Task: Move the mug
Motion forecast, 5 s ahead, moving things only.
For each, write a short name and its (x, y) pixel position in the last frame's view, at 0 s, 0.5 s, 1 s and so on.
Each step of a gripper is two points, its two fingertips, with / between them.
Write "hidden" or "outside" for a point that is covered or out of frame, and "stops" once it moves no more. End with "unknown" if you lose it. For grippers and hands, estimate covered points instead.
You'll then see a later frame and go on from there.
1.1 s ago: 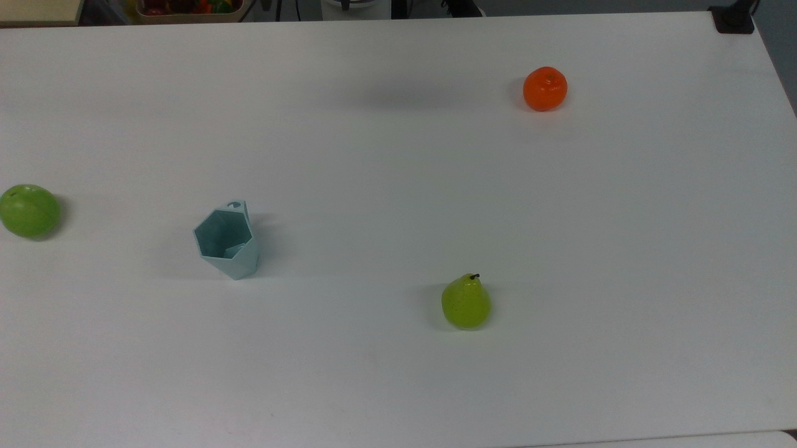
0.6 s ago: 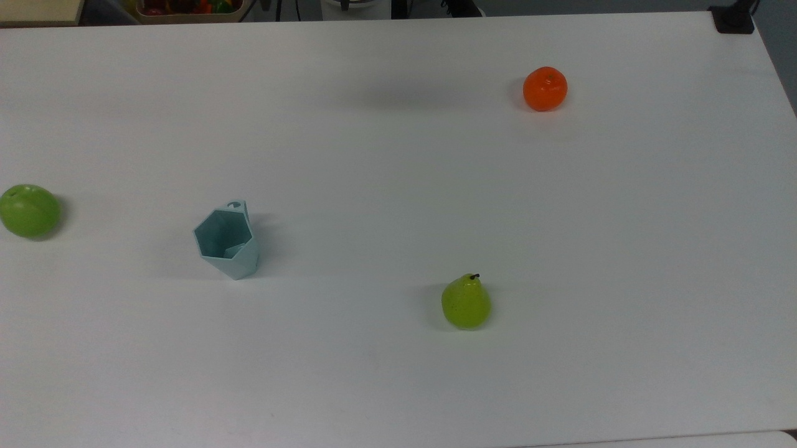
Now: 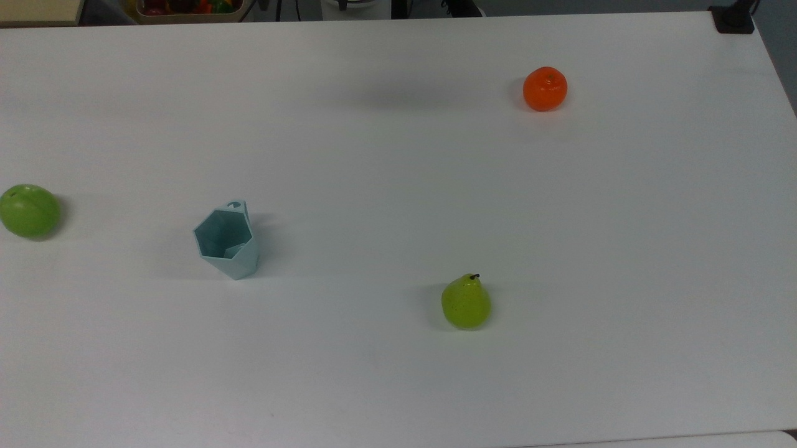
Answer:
light blue hexagonal mug: (228, 240) (228, 240) (228, 240) (228, 240) (228, 240) (228, 240) (228, 240) (228, 240) (219, 240) (215, 237) (206, 194)
gripper: (267, 6)/(339, 6) (270, 17)/(340, 15) (249, 69)/(308, 71) (242, 120)/(292, 122) (237, 168)/(280, 171) (226, 187)/(267, 191) (212, 204)/(252, 210) (216, 213)/(248, 217) (225, 217)/(240, 219) (220, 213)/(234, 215) (211, 169)/(227, 170)

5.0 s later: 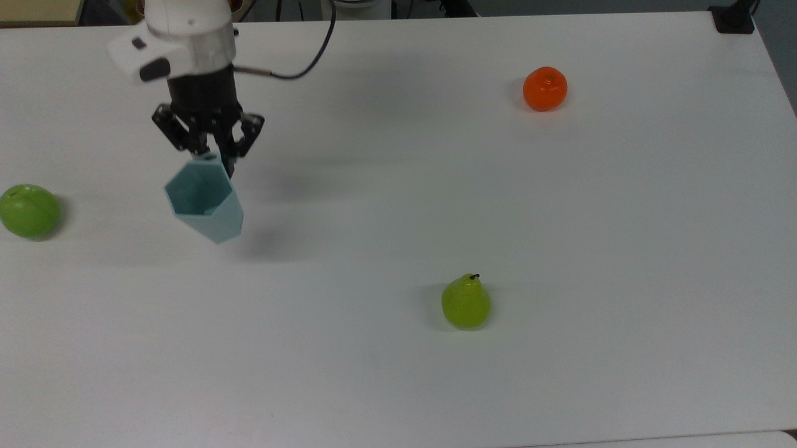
light blue hexagonal mug: (205, 199) (215, 99) (279, 74) (304, 89) (308, 113) (313, 126) stops
gripper: (211, 174)/(227, 176) (220, 69)/(237, 70) (278, 35)/(293, 34) (300, 69)/(314, 68) (302, 91)/(315, 90) (305, 105)/(319, 104) (298, 106)/(327, 104) (287, 79)/(338, 74) (282, 10)/(343, 11) outside (267, 5)/(338, 8)

